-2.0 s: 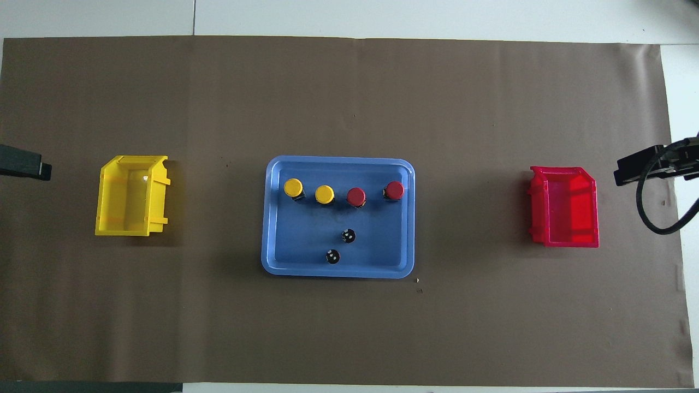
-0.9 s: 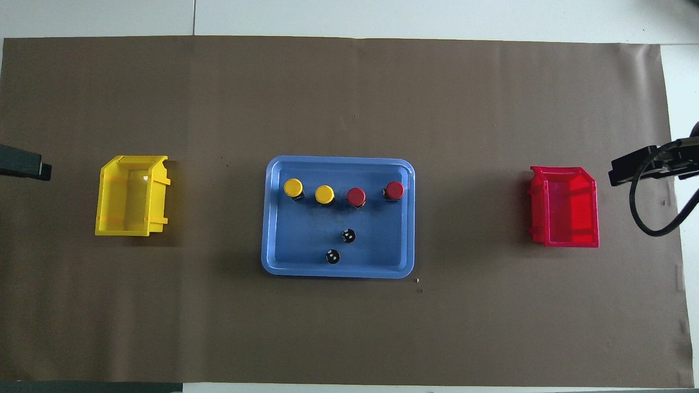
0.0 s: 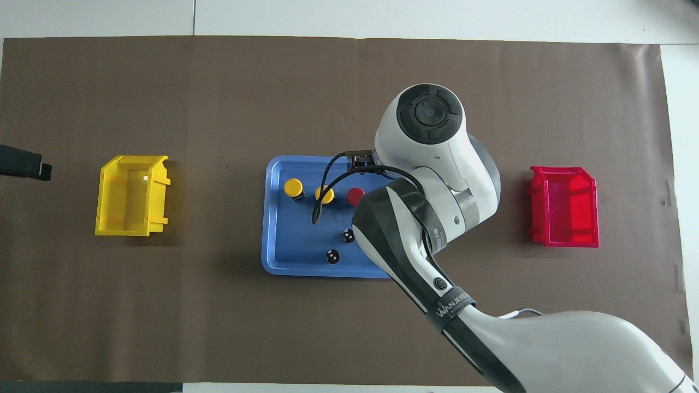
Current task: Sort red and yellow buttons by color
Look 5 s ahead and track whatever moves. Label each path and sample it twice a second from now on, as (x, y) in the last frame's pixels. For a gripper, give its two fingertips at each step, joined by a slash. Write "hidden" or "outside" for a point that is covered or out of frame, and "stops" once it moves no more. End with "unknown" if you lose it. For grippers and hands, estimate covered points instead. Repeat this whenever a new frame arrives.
red button: hidden hidden hidden hidden (560, 207) (569, 218) (569, 227) stops
robot's left gripper: (42, 171)/outside (42, 171)/outside (42, 171)/outside (42, 171)/outside (45, 171)/outside (44, 181)/outside (43, 184)/outside (242, 180)/(195, 189) (292, 185)/(258, 194) (301, 184)/(268, 194) (300, 187)/(279, 193)
robot's right gripper: (408, 169)/(365, 169) (412, 189)/(377, 189) (411, 188)/(382, 189) (405, 188)/(387, 188) (515, 179)/(493, 183) (602, 215)/(583, 221) (593, 217)/(575, 223) (580, 220)/(562, 226) (603, 206)/(566, 220) (611, 182)/(564, 196) (623, 179)/(571, 190)

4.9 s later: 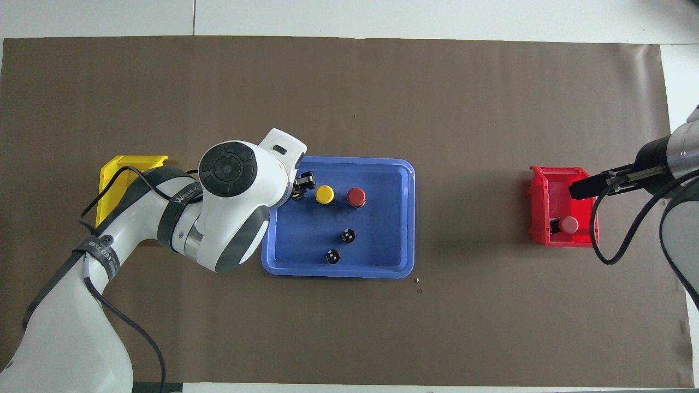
yellow button: (294, 189) (263, 186) (175, 188) (116, 195) (126, 209) stops
red button: (356, 198) (356, 198) hidden hidden hidden hidden hidden (578, 174) (573, 186) (568, 194) (565, 193)
robot's left gripper: (302, 185)/(273, 194) (277, 178)/(258, 184) (116, 168)/(93, 169) (111, 192)/(90, 192) (131, 208)/(112, 208) (135, 204)/(103, 203) (54, 172)/outside (187, 160)/(135, 166) (323, 179)/(280, 187) (340, 186)/(300, 193) (342, 192)/(314, 199)
robot's right gripper: (626, 179)/(574, 191) (571, 177)/(518, 185) (400, 160)/(353, 160) (375, 173)/(334, 171) (377, 188)/(344, 187) (375, 193)/(348, 193) (424, 170)/(404, 172) (607, 161)/(587, 168) (586, 180)/(568, 188) (592, 184)/(575, 192) (581, 184)/(564, 192)

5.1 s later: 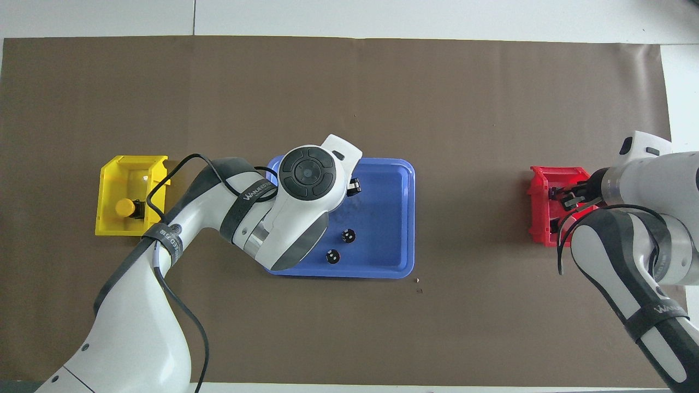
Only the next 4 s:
yellow button: hidden hidden (186, 154) (129, 165) (126, 176) (131, 179) stops
robot's left gripper: (338, 192)/(316, 198) (294, 166)/(277, 171) (170, 140)/(149, 142) (115, 156)/(96, 158) (129, 176)/(111, 178) (140, 180)/(120, 181) (141, 172)/(109, 174) (98, 142)/(47, 144) (73, 156)/(13, 153)
robot's right gripper: (580, 184)/(562, 193) (624, 171)/(582, 191) outside/(654, 185) outside/(653, 181) (694, 177)/(629, 184) stops

